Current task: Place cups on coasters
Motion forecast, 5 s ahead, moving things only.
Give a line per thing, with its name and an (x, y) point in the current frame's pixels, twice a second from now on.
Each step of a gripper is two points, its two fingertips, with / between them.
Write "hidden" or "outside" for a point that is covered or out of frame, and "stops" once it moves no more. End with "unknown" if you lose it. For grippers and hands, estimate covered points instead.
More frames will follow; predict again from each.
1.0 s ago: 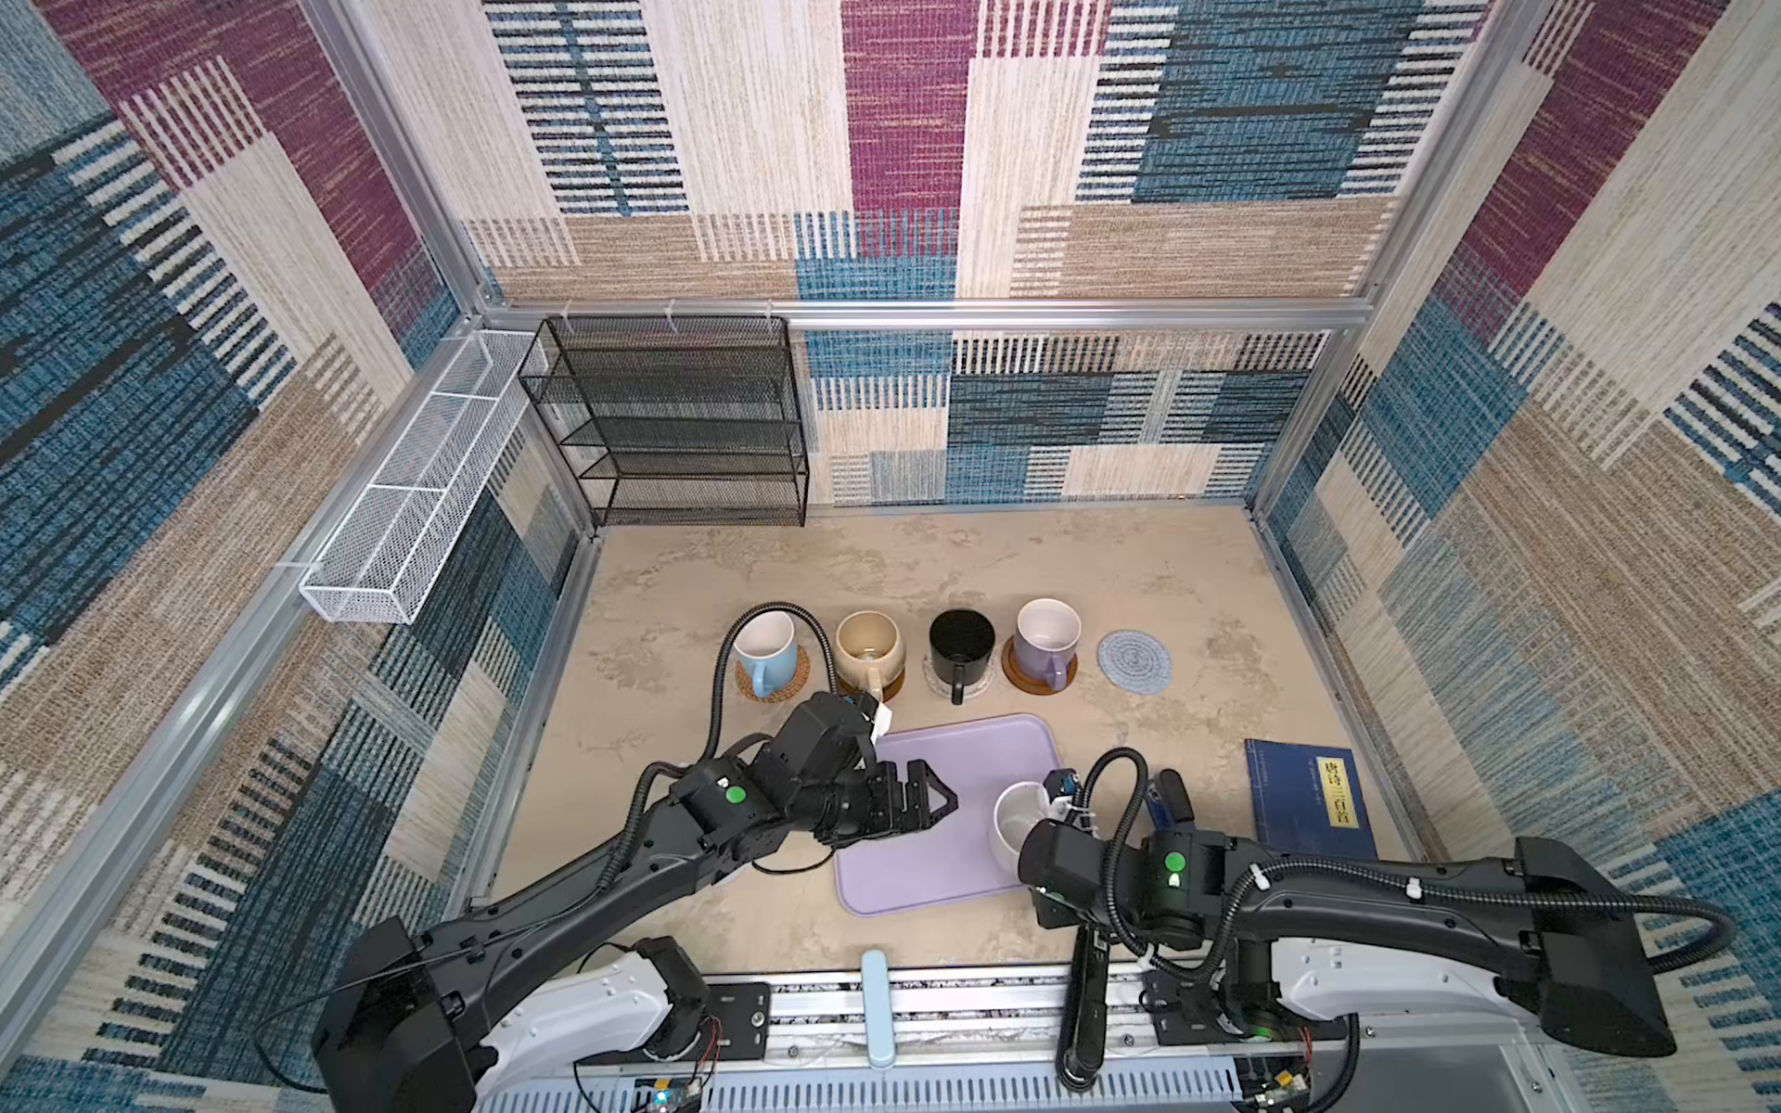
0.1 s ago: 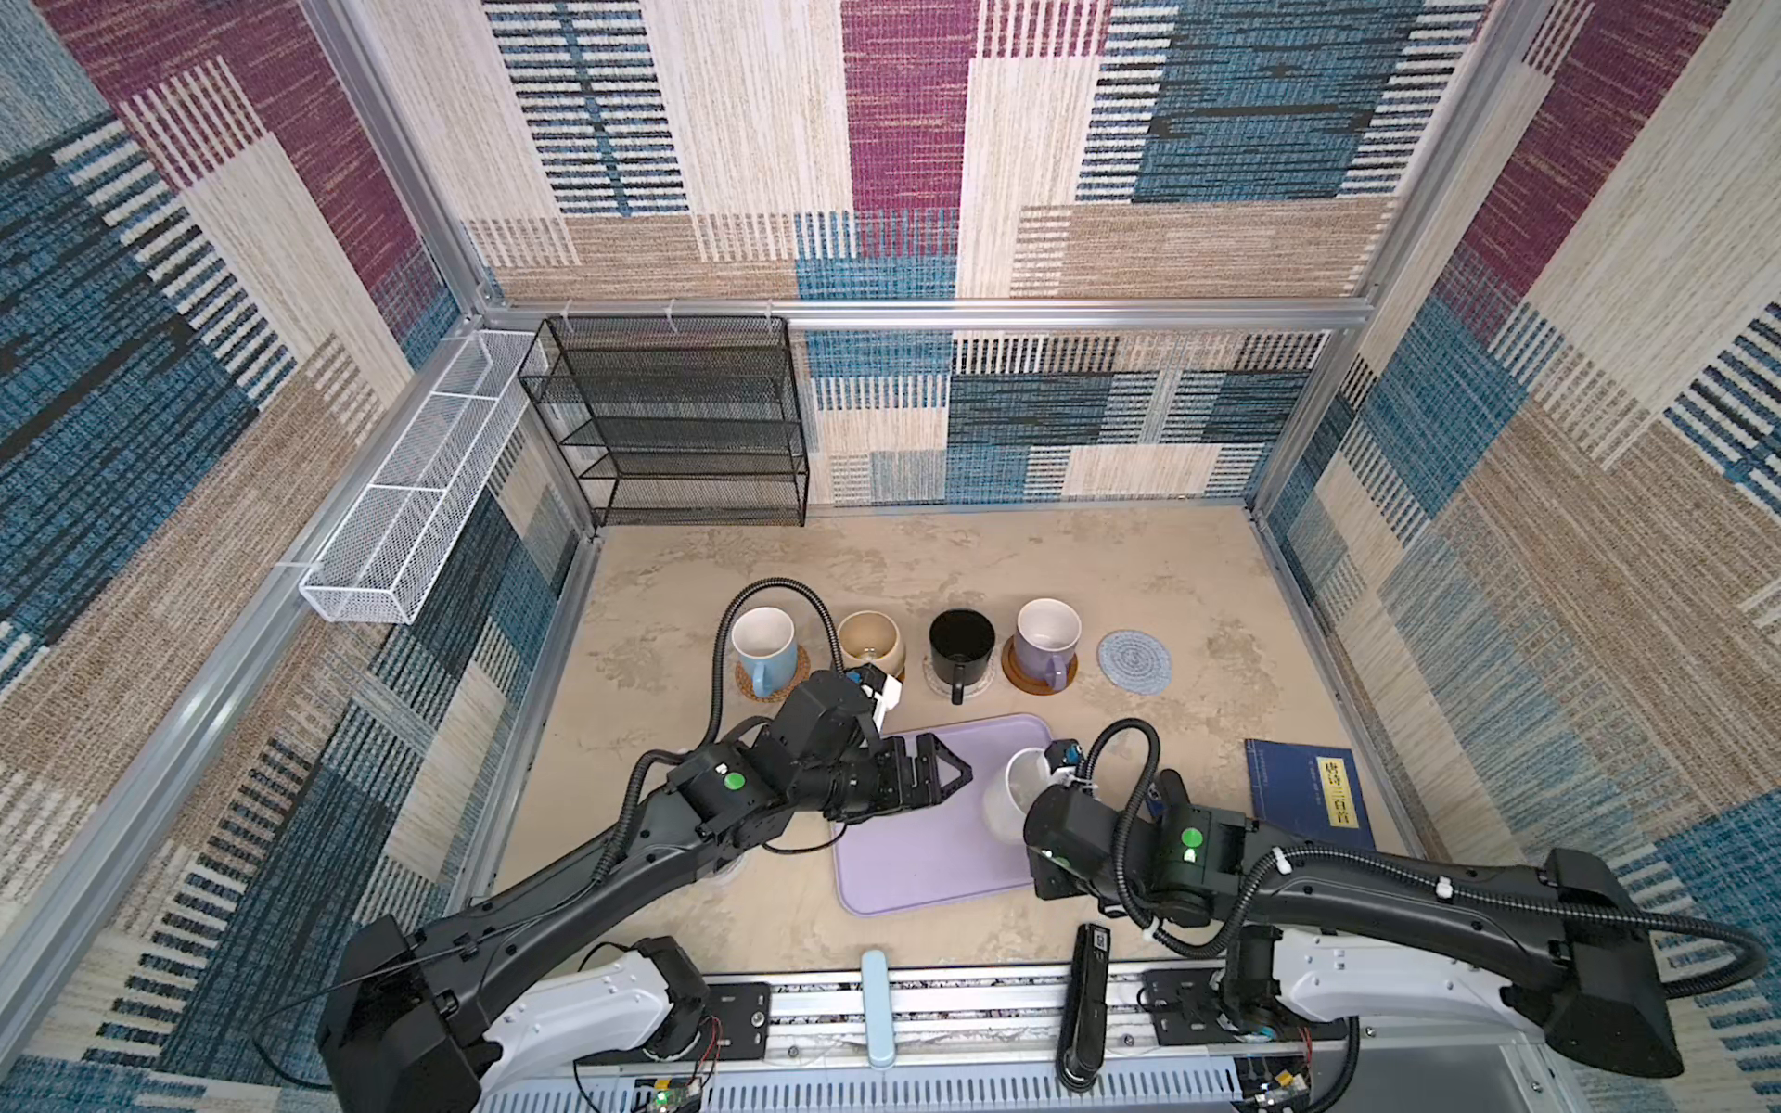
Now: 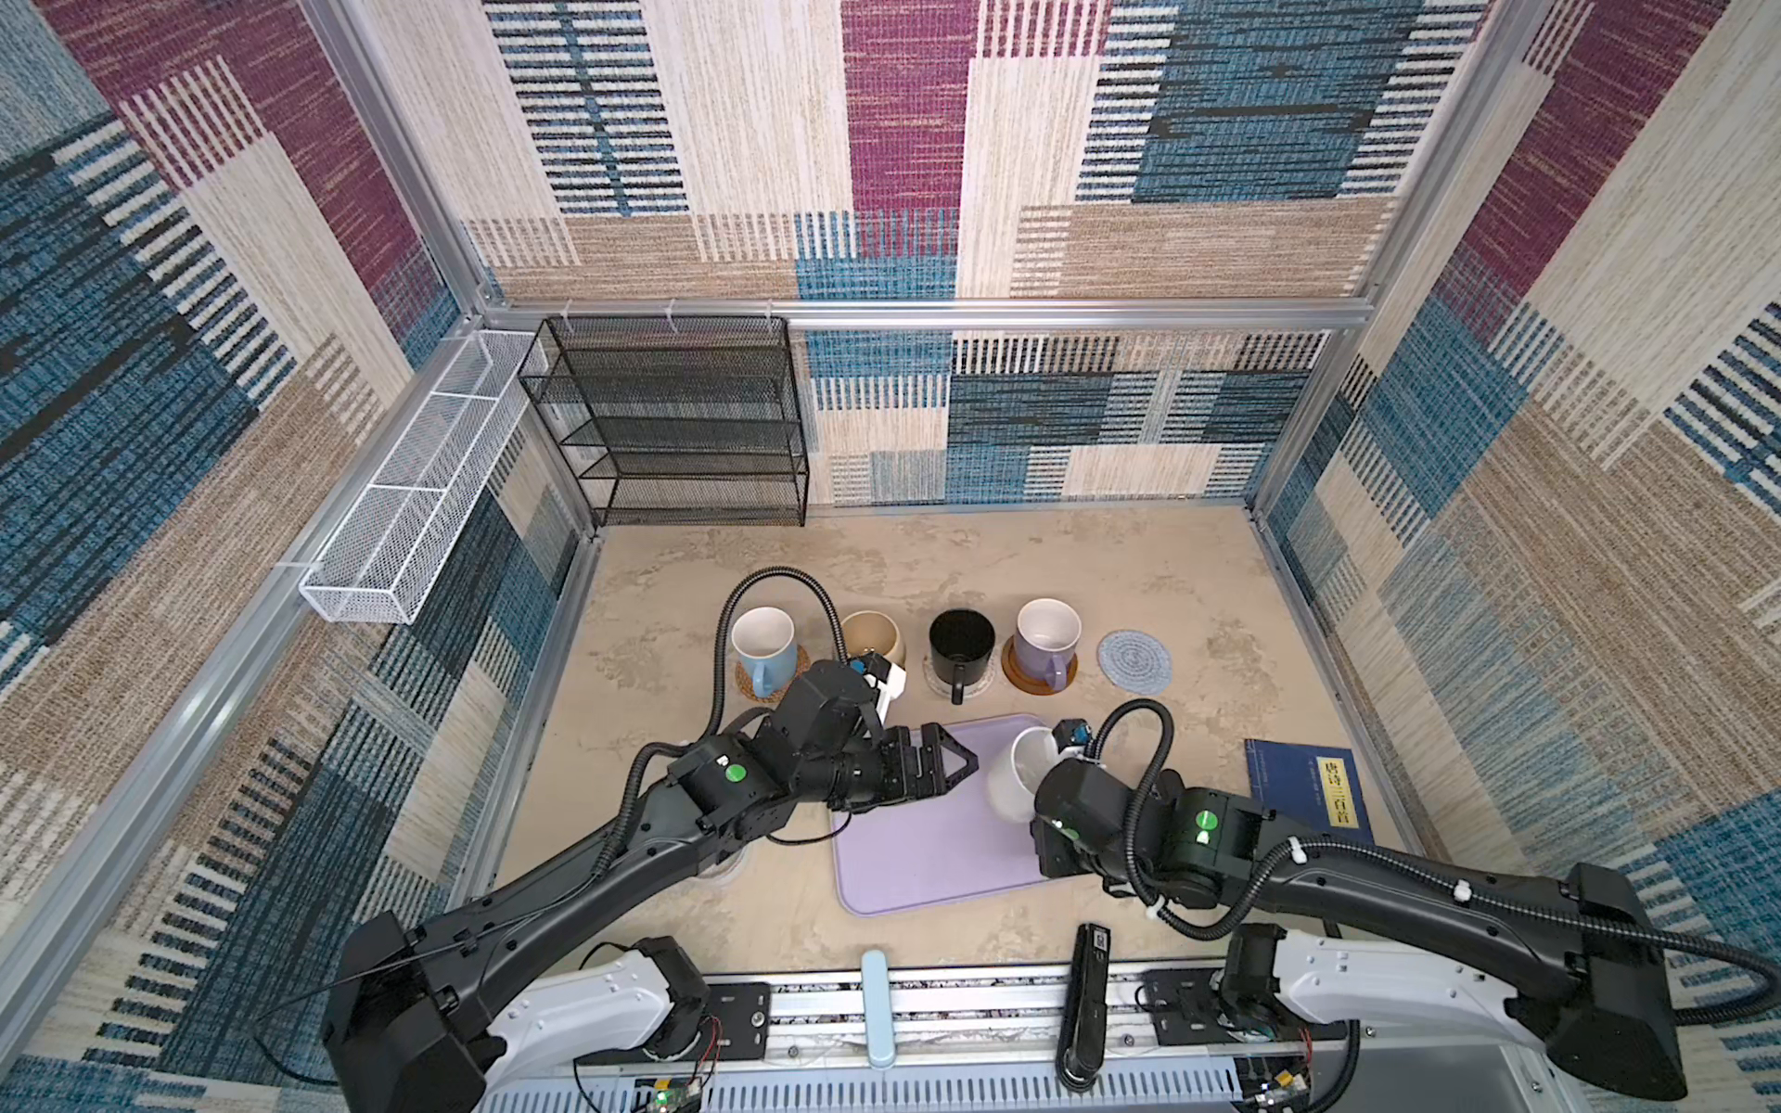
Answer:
white mug: (1027, 774) (1058, 727) (1103, 653) (1127, 602) (1149, 594) (1150, 614) (1149, 620) stops
robot's left gripper: (917, 779)/(976, 764) (946, 731)/(1007, 717) (976, 696)/(1039, 680) (1005, 673)/(1070, 662) (1022, 668)/(1088, 657) (1023, 668)/(1089, 659) (1022, 674)/(1089, 666) (1023, 676)/(1089, 668) (1021, 680)/(1088, 672) (1020, 679)/(1086, 671) (932, 669)/(1004, 671)
robot's right gripper: (1032, 829)/(1046, 827) (1063, 782)/(1078, 780) (1108, 702)/(1123, 701) (1138, 639)/(1154, 639) (1143, 632)/(1158, 633) (1149, 657)/(1163, 658) (1149, 655)/(1163, 657) (1149, 673)/(1163, 674) (1146, 665)/(1159, 667) (1135, 659)/(1175, 664) (1152, 608)/(1228, 623)

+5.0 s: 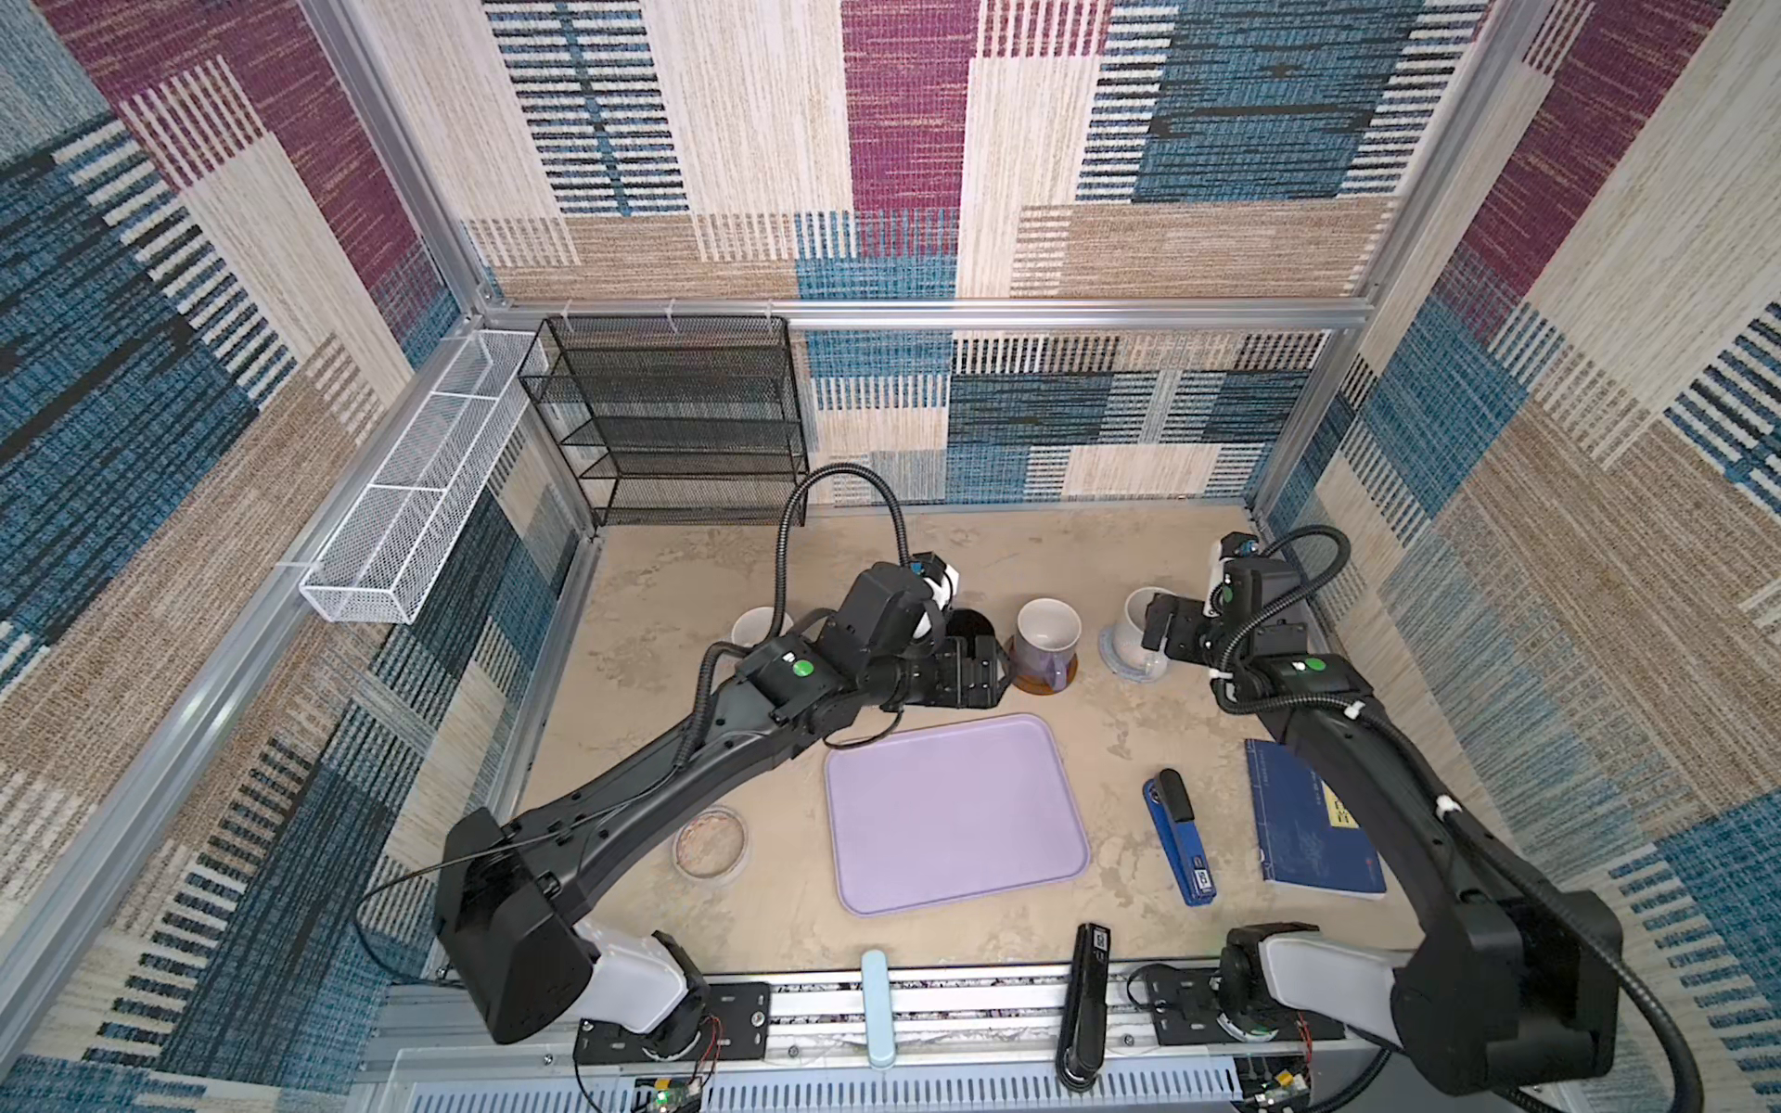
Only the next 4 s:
robot's left gripper: (944, 668)/(1015, 669) (771, 686)/(847, 688) (722, 689)/(800, 697) (684, 695)/(757, 698) (683, 688)/(752, 691) (677, 671)/(744, 673) stops
robot's right gripper: (1150, 609)/(1225, 624) (1167, 627)/(1244, 642) (1177, 648)/(1255, 662) (1163, 656)/(1238, 667) (1153, 646)/(1228, 652) (1149, 637)/(1223, 643) (1153, 635)/(1226, 641) (1146, 646)/(1217, 648) (1146, 648)/(1216, 647)

